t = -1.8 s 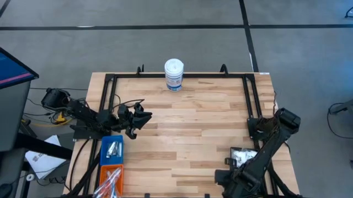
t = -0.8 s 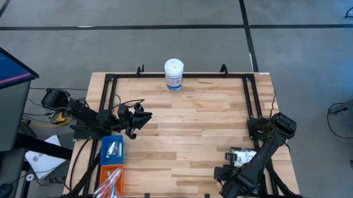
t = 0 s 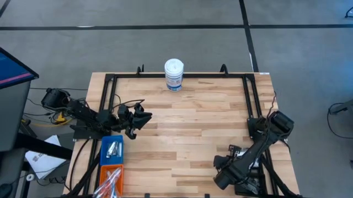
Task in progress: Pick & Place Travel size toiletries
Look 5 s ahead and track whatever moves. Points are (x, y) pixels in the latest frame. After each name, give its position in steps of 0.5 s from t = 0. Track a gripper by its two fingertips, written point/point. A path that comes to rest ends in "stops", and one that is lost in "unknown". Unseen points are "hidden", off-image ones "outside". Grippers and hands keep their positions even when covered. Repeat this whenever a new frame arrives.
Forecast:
robot's left gripper: (152, 114)/(152, 117) (152, 114)/(152, 117) (152, 114)/(152, 117) (152, 121)/(151, 123) (149, 130)/(148, 134) stops
robot's right gripper: (230, 162)/(230, 162) (223, 159)/(223, 159) (208, 146)/(208, 146) (204, 132)/(204, 132) (202, 119)/(202, 119) (208, 106)/(208, 106) (214, 107)/(214, 107) (219, 107)/(219, 107) (224, 104)/(224, 104) stops

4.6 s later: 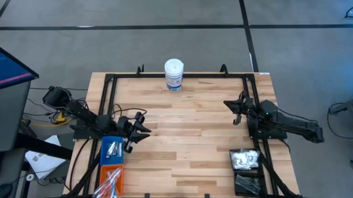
robot's left gripper: (151, 132)/(150, 135) (146, 131)/(145, 132) (139, 126)/(139, 126) (143, 122)/(143, 122) (140, 118)/(140, 118) (137, 116)/(137, 116) (139, 119)/(139, 119) (141, 120)/(141, 120) stops

